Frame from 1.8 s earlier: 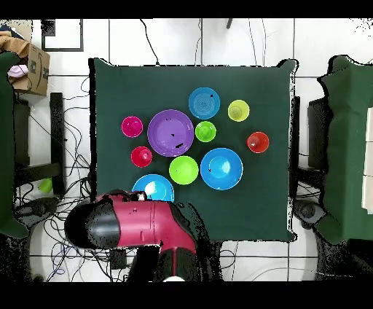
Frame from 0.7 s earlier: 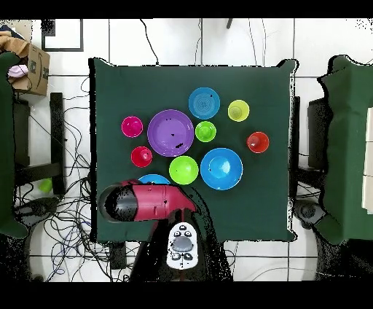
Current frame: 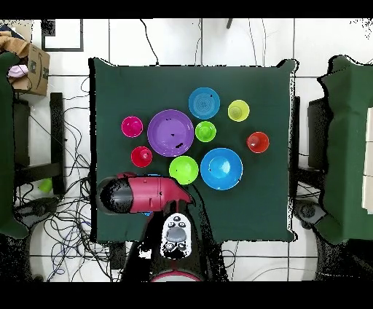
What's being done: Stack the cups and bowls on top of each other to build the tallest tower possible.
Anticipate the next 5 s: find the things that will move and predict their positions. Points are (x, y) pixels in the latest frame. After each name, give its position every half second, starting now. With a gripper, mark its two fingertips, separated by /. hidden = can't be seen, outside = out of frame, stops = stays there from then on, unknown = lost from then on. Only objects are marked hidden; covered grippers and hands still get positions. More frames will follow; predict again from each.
gripper: (134, 179)/(146, 178) (133, 165)/(145, 164) (137, 156)/(149, 155) (134, 156)/(146, 155) (131, 158)/(143, 157) (129, 163)/(141, 162) (132, 164)/(143, 164) (126, 162)/(137, 162) (120, 158)/(132, 159) (124, 153)/(136, 154) (128, 155)/(139, 156)

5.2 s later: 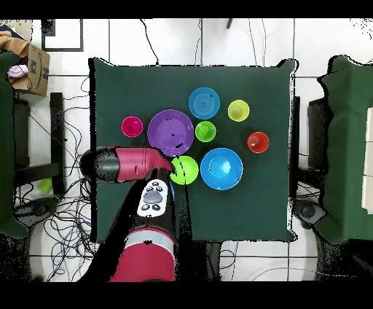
crimson plastic cup: hidden (142, 157) (142, 157) (142, 157) (142, 157) (142, 157) (143, 159) (145, 162) (144, 164) (143, 165) (147, 162)
gripper: (128, 156)/(140, 157) (130, 155)/(141, 156) (132, 151)/(143, 152) (134, 152)/(145, 153) (134, 155)/(145, 156) (133, 157)/(143, 158) (135, 160)/(143, 161) (140, 160)/(140, 160) (139, 161)/(139, 161) (136, 163)/(136, 163) (141, 160)/(141, 160)

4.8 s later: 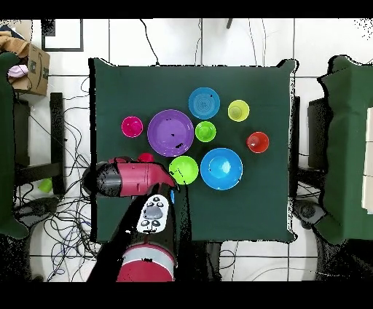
crimson plastic cup: (144, 164) (152, 159) (156, 151) hidden hidden hidden hidden hidden hidden hidden hidden
gripper: (138, 162)/(138, 162) (145, 156)/(145, 156) (150, 147)/(150, 147) (150, 139)/(150, 139) (161, 137)/(161, 137) (170, 141)/(170, 141) (167, 144)/(167, 144) (162, 144)/(162, 144) (160, 144)/(160, 144) (160, 141)/(160, 141) (159, 140)/(159, 140)

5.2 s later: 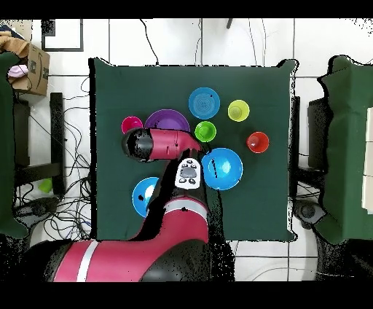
crimson plastic cup: hidden (164, 146) (165, 145) (164, 143) (163, 143) (162, 142) (160, 140) (160, 138) (160, 136) stops
gripper: (159, 139)/(159, 139) (159, 138)/(159, 138) (159, 137)/(159, 137) (159, 137)/(159, 137) (157, 138)/(157, 138) (156, 137)/(156, 137) (154, 137)/(154, 137) (154, 133)/(154, 133) (154, 131)/(154, 131) (155, 130)/(155, 130) (156, 127)/(156, 127)

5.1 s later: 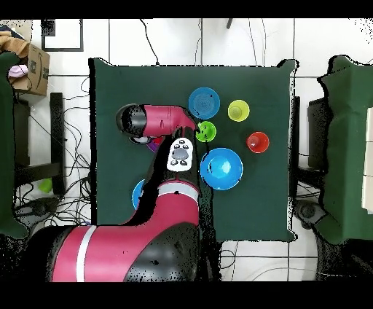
crimson plastic cup: (161, 135) (161, 135) (164, 136) (167, 139) (168, 141) hidden hidden hidden hidden hidden hidden
gripper: (156, 127)/(156, 127) (156, 127)/(156, 127) (158, 131)/(158, 131) (162, 134)/(162, 134) (163, 138)/(163, 138) (160, 143)/(160, 143) (159, 144)/(159, 144) (159, 144)/(159, 144) (159, 144)/(159, 144) (161, 136)/(161, 136) (163, 135)/(163, 135)

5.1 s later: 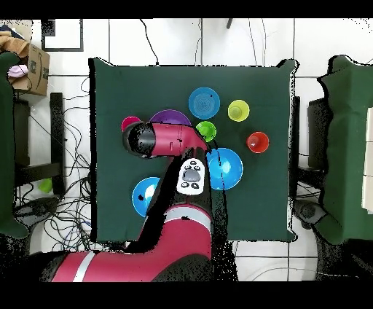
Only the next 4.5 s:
gripper: (163, 135)/(163, 135) (163, 136)/(163, 136) (162, 135)/(162, 135) (162, 128)/(162, 128) (162, 123)/(162, 123) (162, 125)/(162, 125) (162, 128)/(162, 128) stops

